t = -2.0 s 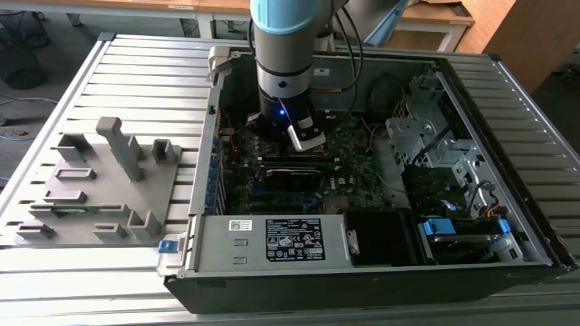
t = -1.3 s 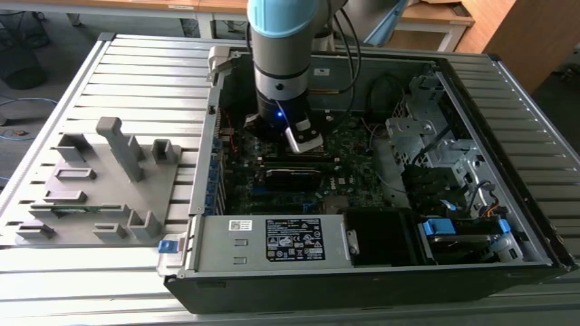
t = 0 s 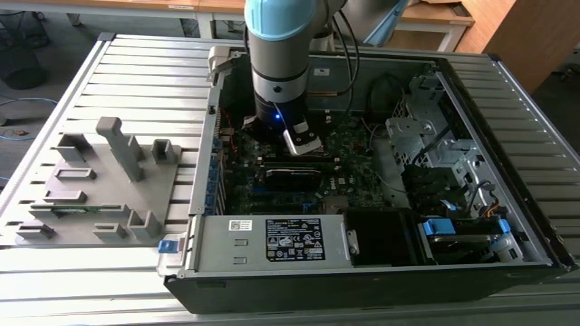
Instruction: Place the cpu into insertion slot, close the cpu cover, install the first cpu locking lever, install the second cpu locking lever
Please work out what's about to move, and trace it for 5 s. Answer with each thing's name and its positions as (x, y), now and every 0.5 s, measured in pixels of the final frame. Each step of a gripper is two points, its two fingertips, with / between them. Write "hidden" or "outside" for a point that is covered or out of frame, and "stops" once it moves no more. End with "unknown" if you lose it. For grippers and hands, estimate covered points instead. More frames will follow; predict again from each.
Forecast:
gripper: (285, 154)/(285, 154) (285, 153)/(285, 153) (285, 149)/(285, 149) (285, 146)/(285, 146) (286, 145)/(285, 145) (292, 145)/(291, 145) (297, 145)/(297, 145) (298, 143)/(297, 143) (297, 140)/(297, 140) (297, 138)/(297, 138) (300, 136)/(300, 136)

